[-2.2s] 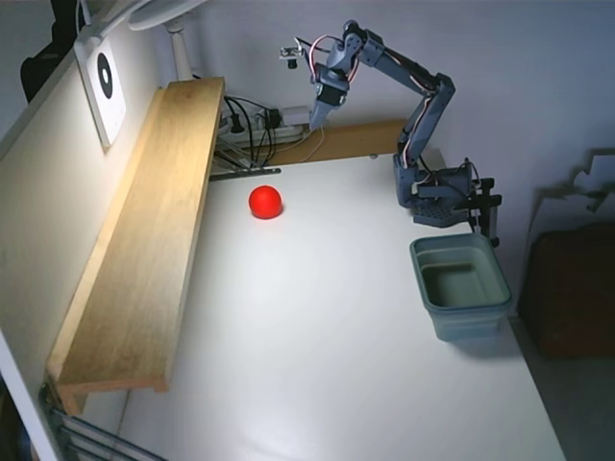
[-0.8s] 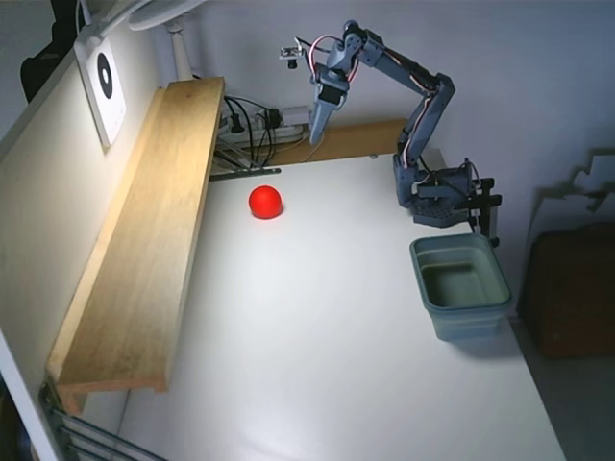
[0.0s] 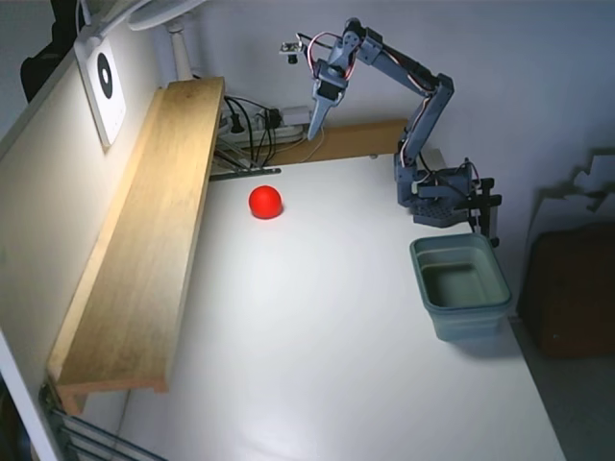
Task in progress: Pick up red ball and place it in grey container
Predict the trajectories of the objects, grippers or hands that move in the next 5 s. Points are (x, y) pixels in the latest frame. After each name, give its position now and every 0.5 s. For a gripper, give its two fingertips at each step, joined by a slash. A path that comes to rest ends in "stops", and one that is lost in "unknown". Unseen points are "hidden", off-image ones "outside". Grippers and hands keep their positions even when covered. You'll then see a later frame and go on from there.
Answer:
gripper: (313, 125)/(307, 143) (322, 138)/(316, 157) (325, 154)/(319, 173) (326, 167)/(321, 186) (326, 170)/(321, 190) (327, 175)/(322, 194) (303, 188)/(297, 209) (309, 175)/(295, 193) (300, 180)/(288, 199) (297, 184)/(286, 203) (288, 185)/(277, 204)

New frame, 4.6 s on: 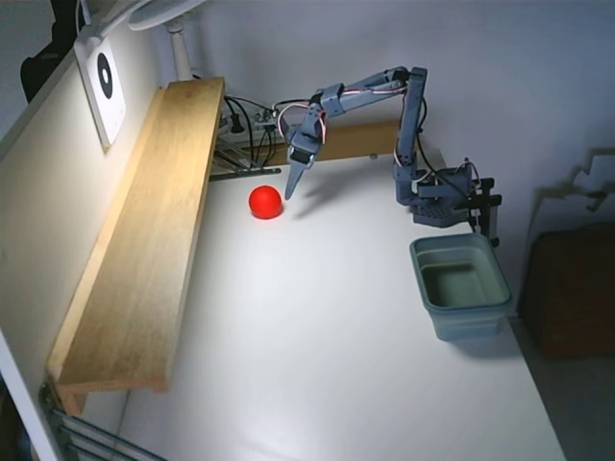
gripper: (296, 184)/(284, 203) (288, 185)/(276, 205) (284, 186)/(273, 205) (284, 187)/(273, 207) (281, 190)/(270, 210) (281, 190)/(270, 210) (283, 186)/(271, 205) (282, 187)/(270, 207) (275, 192)/(264, 211) (265, 192)/(253, 211) (265, 192)/(254, 210)

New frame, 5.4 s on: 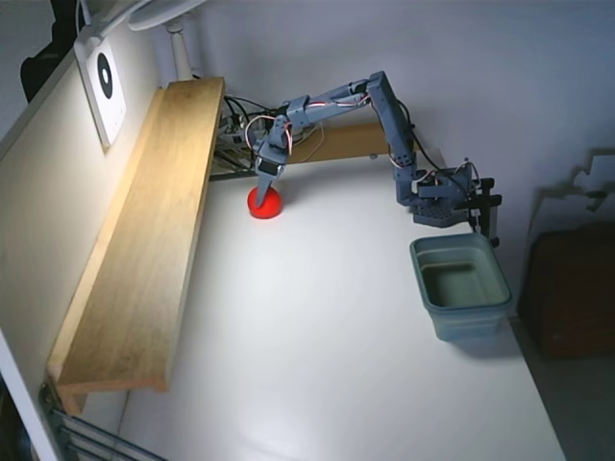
red ball: (264, 202) (265, 201) (268, 201) (276, 199) (288, 195) (300, 190) (297, 174) (295, 158) (292, 159) (307, 185) (345, 206)
gripper: (264, 194)/(256, 207) (264, 193)/(256, 205) (264, 193)/(257, 205) (276, 193)/(268, 206) (285, 188)/(277, 200) (299, 183)/(292, 196) (303, 182)/(296, 194) (296, 150)/(289, 162) (291, 152)/(288, 165) (298, 180)/(307, 193) (332, 204)/(355, 214)

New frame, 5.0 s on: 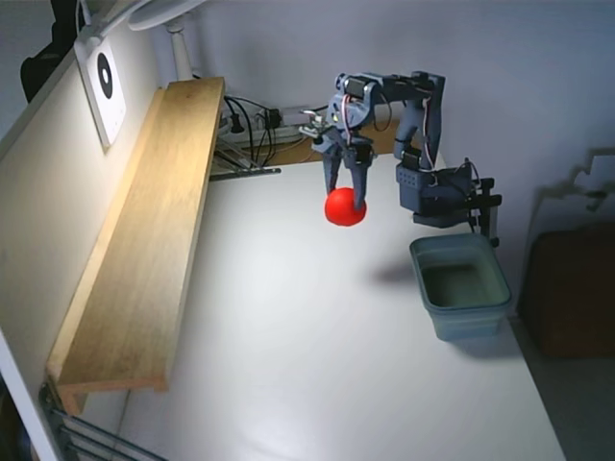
red ball: (345, 206) (401, 213) (442, 218) (443, 226) (449, 259) (454, 291) (459, 297) (458, 300) stops
gripper: (332, 204)/(355, 214) (392, 219)/(424, 222) (427, 220)/(462, 220) (427, 224)/(462, 224) (428, 226)/(472, 225) (428, 224)/(480, 223) (416, 224)/(465, 225) (376, 216)/(412, 222) (334, 194)/(352, 201) (312, 166)/(317, 171) (309, 144)/(309, 145)

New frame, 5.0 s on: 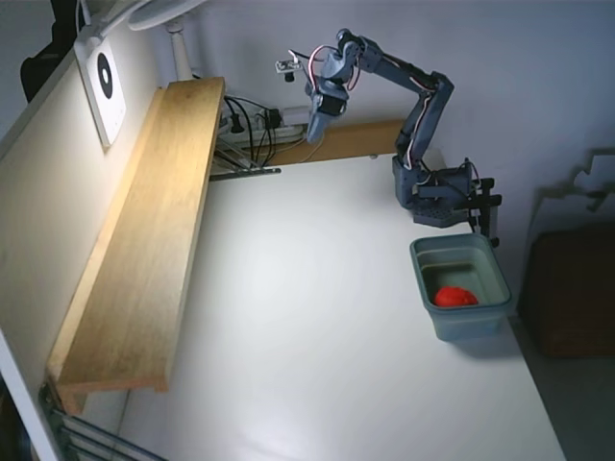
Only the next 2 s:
gripper: (309, 144)/(309, 145) (310, 134)/(310, 134) stops

